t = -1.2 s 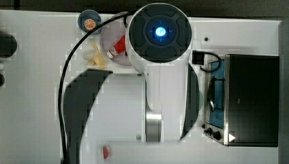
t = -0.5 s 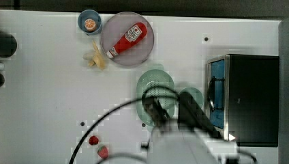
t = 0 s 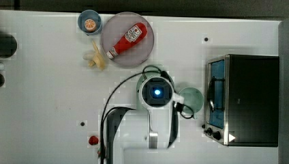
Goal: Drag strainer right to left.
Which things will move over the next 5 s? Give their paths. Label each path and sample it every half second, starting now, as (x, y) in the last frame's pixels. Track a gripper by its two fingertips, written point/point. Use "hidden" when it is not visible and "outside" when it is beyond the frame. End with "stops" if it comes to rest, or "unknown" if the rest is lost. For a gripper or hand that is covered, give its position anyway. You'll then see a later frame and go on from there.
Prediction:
green oval strainer: (155, 97) (155, 97) (150, 99) (142, 100) (136, 100) (122, 99) (104, 97) (92, 96) (79, 93) (68, 94) (62, 94)
gripper: (157, 111)/(148, 91) (154, 112)/(152, 93) (145, 106)/(142, 88) (134, 109)/(131, 91) (126, 109)/(123, 91) (112, 107)/(112, 89) (92, 107)/(93, 89) (80, 103)/(81, 85) (69, 105)/(71, 87) (54, 103)/(56, 85) (48, 108)/(48, 89)

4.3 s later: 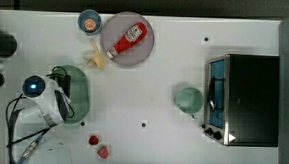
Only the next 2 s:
green oval strainer: (70, 94) (64, 94) (59, 95) (56, 95) (56, 95)
gripper: (60, 103)/(61, 86) (46, 105)/(47, 87) (54, 104)/(52, 85) (98, 82)/(85, 56) (228, 108)/(215, 74)

